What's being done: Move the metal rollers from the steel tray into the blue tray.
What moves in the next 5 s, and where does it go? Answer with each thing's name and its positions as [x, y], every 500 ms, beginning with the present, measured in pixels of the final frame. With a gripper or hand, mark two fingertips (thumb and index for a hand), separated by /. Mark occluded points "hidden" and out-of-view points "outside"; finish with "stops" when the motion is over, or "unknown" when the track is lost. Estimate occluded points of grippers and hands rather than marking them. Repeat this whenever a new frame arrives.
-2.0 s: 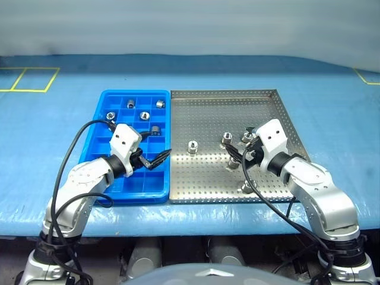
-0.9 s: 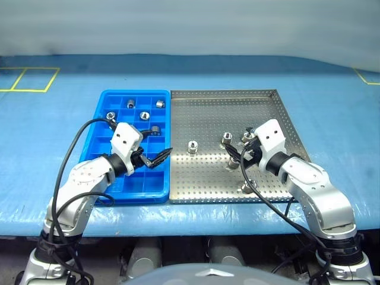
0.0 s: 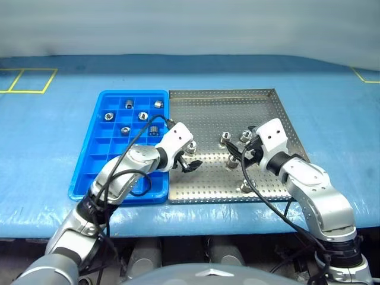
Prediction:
metal roller: [191, 147] [190, 147] [190, 147] [189, 148] [191, 141] [161, 128] [131, 134] [105, 136] [100, 142] hidden [97, 148]
left gripper: [202, 162]/[189, 144] [203, 157]/[188, 143] [203, 155]/[187, 143] [199, 154]/[186, 145] [198, 145]/[187, 138] [168, 133]/[156, 124] [139, 139]/[125, 130] [113, 140]/[99, 133] [120, 137]/[105, 131] [167, 133]/[152, 124] [211, 144]/[200, 131]
right gripper: [225, 141]/[248, 127] [225, 141]/[248, 127] [225, 140]/[248, 126] [227, 135]/[253, 123] [227, 134]/[253, 123] [218, 143]/[242, 127] [206, 159]/[226, 140] [203, 158]/[222, 140] [205, 154]/[225, 138] [214, 156]/[236, 140] [227, 162]/[248, 145]

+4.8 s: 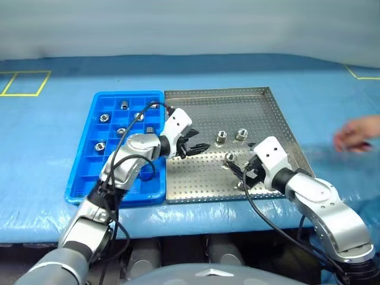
metal roller: [100, 147] [93, 150] [87, 154] [81, 157] [81, 157] [81, 157] [82, 157] [83, 156] [83, 156] [82, 156] hidden
metal roller: [221, 137] [217, 136] [212, 135] [208, 134] [209, 132] [206, 154] [198, 165] [189, 173] [189, 171] [187, 166] [154, 153]
metal roller: [230, 159] [225, 158] [220, 156] [216, 155] [216, 155] hidden hidden [217, 156] stops
metal roller: [242, 135] [235, 133] [229, 131] [224, 129] [224, 129] hidden hidden [226, 130] [226, 130] [226, 130] [229, 131]
metal roller: [244, 183] [240, 181] [235, 179] [232, 177] [232, 177] [232, 177] [232, 177] [232, 178] [233, 178] [232, 178] hidden
left gripper: [210, 145]/[199, 132] [213, 143]/[201, 131] [216, 140]/[203, 130] [216, 138]/[204, 129] [212, 139]/[202, 130] [205, 134]/[193, 125] [198, 150]/[190, 137] [192, 172]/[188, 154] [192, 176]/[187, 160] [194, 173]/[187, 159] [162, 159]/[151, 147]
right gripper: [226, 162]/[248, 145] [227, 162]/[250, 146] [229, 162]/[252, 147] [229, 161]/[254, 147] [229, 158]/[254, 145] [228, 157]/[252, 144] [226, 160]/[249, 145] [223, 163]/[245, 147] [219, 164]/[242, 147] [218, 163]/[240, 146] [210, 163]/[231, 145]
hand on the right: [344, 147]/[337, 148] [301, 144]/[295, 143] [258, 142]/[254, 137] [218, 133]/[215, 128] [208, 128]/[208, 123] [206, 158]/[201, 150] [274, 167]/[268, 161] [360, 169]/[355, 164] outside outside outside

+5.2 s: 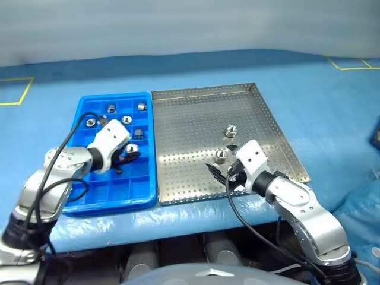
metal roller: hidden [103, 144] [103, 144] [104, 145] [98, 147] [81, 158] [74, 163] [74, 163] [75, 162] [79, 159] [81, 158]
metal roller: [132, 150] [106, 163] [89, 176] [91, 182] hidden [71, 199] [67, 203] [66, 203] [68, 202] [71, 199] [74, 197]
metal roller: [221, 156] hidden hidden hidden [230, 159] [216, 155] [209, 153] [218, 125] [197, 123] [189, 132] [192, 132]
metal roller: [231, 131] [246, 137] [246, 137] [248, 137] [242, 135] [225, 129] [218, 128] [218, 129] [219, 129] [223, 129] [226, 129]
metal roller: hidden [247, 186] [247, 186] [248, 187] [243, 183] [232, 178] [226, 175] [226, 175] [227, 176] [230, 177] [232, 178]
left gripper: [141, 154]/[128, 144] [116, 164]/[101, 157] [98, 179]/[84, 170] [121, 160]/[103, 147] [199, 151]/[188, 134] [220, 159]/[209, 144] [217, 158]/[207, 145] [216, 156]/[205, 142] [204, 145]/[192, 133] [194, 133]/[180, 122] [199, 135]/[187, 126]
right gripper: [206, 164]/[226, 145] [200, 165]/[218, 145] [199, 164]/[218, 145] [201, 164]/[220, 145] [213, 165]/[235, 148] [224, 166]/[248, 152] [224, 164]/[249, 150] [223, 163]/[248, 148] [221, 162]/[245, 147] [218, 161]/[241, 145] [216, 160]/[239, 145]
hand on the right: outside outside outside outside outside [315, 154]/[310, 154] [219, 155]/[201, 150] [220, 133]/[211, 123] [201, 127]/[189, 118] [318, 146]/[313, 148] [319, 158]/[312, 154]

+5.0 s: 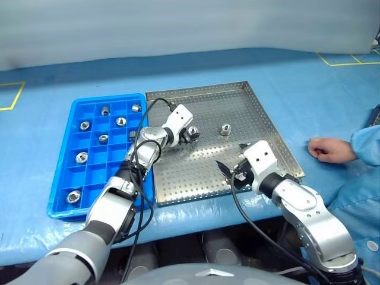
metal roller: [81, 158] [80, 159] [80, 159] hidden hidden hidden [99, 147] hidden [96, 149] [97, 148] hidden
metal roller: [74, 197] [72, 198] [72, 198] hidden [87, 185] [86, 186] hidden [88, 187] hidden hidden [87, 188]
metal roller: [192, 132] [191, 130] [189, 122] [152, 134] [130, 151] [120, 159] [113, 162] [115, 166] hidden hidden [111, 167]
metal roller: [226, 129] [224, 129] [223, 129] [230, 131] [240, 134] [241, 134] [241, 134] [242, 134] [239, 134] [223, 130] [182, 118]
metal roller: [232, 178] [231, 178] [230, 177] hidden hidden hidden hidden [244, 182] [242, 181] [243, 182] hidden
left gripper: [199, 135]/[187, 126] [197, 134]/[186, 126] [195, 128]/[183, 119] [157, 142]/[146, 130] [136, 158]/[123, 147] [125, 165]/[114, 154] [123, 164]/[110, 152] [157, 148]/[139, 133] [190, 160]/[174, 144] [175, 156]/[159, 140] [140, 144]/[122, 130]
right gripper: [216, 160]/[239, 145] [217, 162]/[240, 145] [213, 162]/[235, 146] [203, 163]/[224, 145] [200, 164]/[220, 145] [201, 165]/[220, 146] [206, 160]/[225, 144] [230, 141]/[247, 132] [234, 139]/[246, 130] [215, 133]/[229, 125] [172, 121]/[189, 113]
hand on the right: [319, 158]/[312, 154] [316, 157]/[311, 154] [315, 156]/[310, 153] [322, 162]/[316, 158] [334, 171]/[328, 167] [338, 181]/[333, 178] [348, 221]/[343, 220] [344, 248]/[338, 239] [345, 245]/[336, 240] [346, 249]/[335, 245] [341, 251]/[331, 245]

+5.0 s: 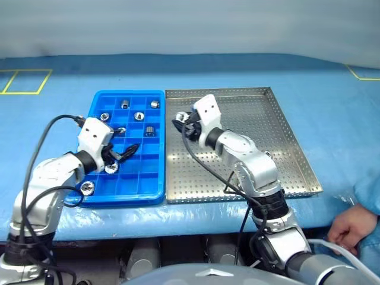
metal roller: hidden [105, 144] [108, 142] hidden [100, 145] [93, 144] [201, 136] [210, 152] [210, 152] hidden [213, 151]
metal roller: [111, 167] [116, 164] [119, 162] [123, 160] hidden hidden hidden hidden hidden [114, 164] [116, 163]
metal roller: [182, 118] [141, 133] [141, 141] [145, 142] [136, 144] [132, 145] [134, 145] [134, 145] hidden [138, 144] [140, 143]
metal roller: hidden [250, 186] [252, 188] hidden [246, 185] [243, 182] [246, 184] [246, 183] [218, 143] [171, 146] [132, 174]
left gripper: [140, 144]/[122, 130] [136, 157]/[116, 144] [137, 161]/[117, 149] [153, 156]/[134, 142] [182, 158]/[166, 142] [191, 160]/[177, 143] [191, 161]/[176, 144] [189, 159]/[175, 143] [167, 150]/[150, 134] [124, 147]/[102, 135] [121, 143]/[99, 130]
right gripper: [172, 121]/[189, 113] [135, 140]/[147, 128] [135, 146]/[147, 136] [142, 128]/[161, 116] [201, 148]/[218, 140] [224, 173]/[240, 166] [234, 186]/[248, 175] [239, 188]/[251, 178] [207, 145]/[223, 137] [161, 151]/[176, 140] [125, 179]/[137, 168]
hand on the right: [341, 251]/[331, 245] [346, 254]/[335, 251] [365, 244]/[356, 246] [235, 92]/[230, 94] [128, 127]/[123, 126] [90, 146]/[88, 140] [202, 137]/[197, 132] [284, 133]/[283, 132] [356, 203]/[348, 191] [359, 208]/[350, 195] [360, 210]/[352, 197]

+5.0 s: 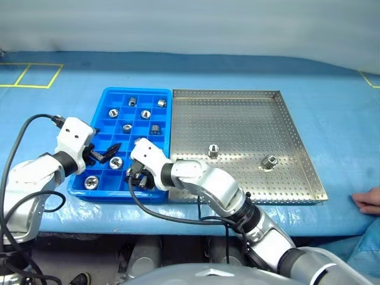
metal roller: [213, 151] [213, 151] [214, 151] hidden hidden [202, 148] [191, 144] [165, 136] [132, 126] [103, 132] [106, 138]
metal roller: [91, 182] [91, 182] [91, 182] hidden hidden [80, 193] [80, 193] hidden [88, 186] [95, 180] [95, 180]
metal roller: [116, 163] [116, 163] [116, 163] hidden hidden [104, 170] [105, 170] [107, 169] [112, 166] [119, 161] [119, 161]
metal roller: [140, 143] [140, 143] [140, 143] hidden hidden [126, 148] [126, 148] hidden [134, 145] [142, 142] [142, 142]
metal roller: [132, 174] [131, 176] [129, 185] [128, 186] [124, 188] [120, 191] [119, 191] [121, 190] [125, 187] [131, 183] [131, 183]
left gripper: [121, 143]/[99, 130] [123, 144]/[102, 131] [133, 143]/[113, 129] [173, 138]/[155, 124] [188, 144]/[173, 132] [204, 151]/[191, 141] [199, 148]/[187, 140] [174, 141]/[161, 132] [142, 130]/[127, 122] [112, 134]/[98, 129] [113, 132]/[95, 128]
right gripper: [125, 179]/[137, 168] [125, 180]/[137, 168] [126, 168]/[140, 151] [171, 147]/[188, 140] [192, 147]/[207, 139] [213, 146]/[227, 139] [213, 149]/[228, 140] [197, 156]/[212, 145] [182, 162]/[197, 146] [178, 160]/[193, 145] [182, 152]/[198, 139]
hand on the right: [360, 210]/[352, 197] [360, 210]/[351, 197] [360, 210]/[351, 196] [359, 208]/[350, 194] [353, 201]/[344, 188] [347, 195]/[338, 182] [346, 193]/[336, 181] [348, 196]/[339, 184] [354, 202]/[345, 189] [362, 212]/[354, 198] [360, 212]/[358, 199]

